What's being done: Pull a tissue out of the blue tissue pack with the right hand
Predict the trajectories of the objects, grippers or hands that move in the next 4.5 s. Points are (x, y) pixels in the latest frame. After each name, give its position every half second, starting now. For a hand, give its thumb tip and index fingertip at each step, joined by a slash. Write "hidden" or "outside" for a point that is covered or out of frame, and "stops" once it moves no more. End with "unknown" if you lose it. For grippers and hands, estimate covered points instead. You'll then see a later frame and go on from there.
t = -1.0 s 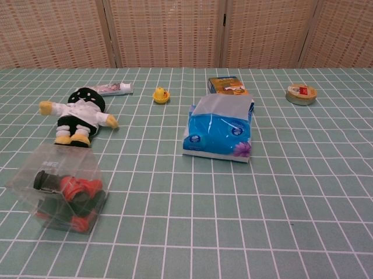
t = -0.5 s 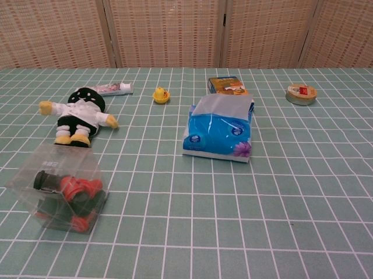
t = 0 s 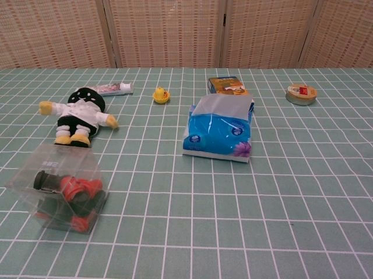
white tissue: (222, 108) (222, 108) (222, 108) (222, 109) (219, 99) (203, 71) (165, 99) (184, 184) stops
right robot hand: outside (308, 96)/(288, 77) (239, 106)/(226, 90) (231, 108)/(226, 98) (225, 84)/(226, 76) (193, 30)/(196, 22) (171, 61)/(164, 44) (200, 92)/(170, 15) (345, 113)/(318, 75) outside

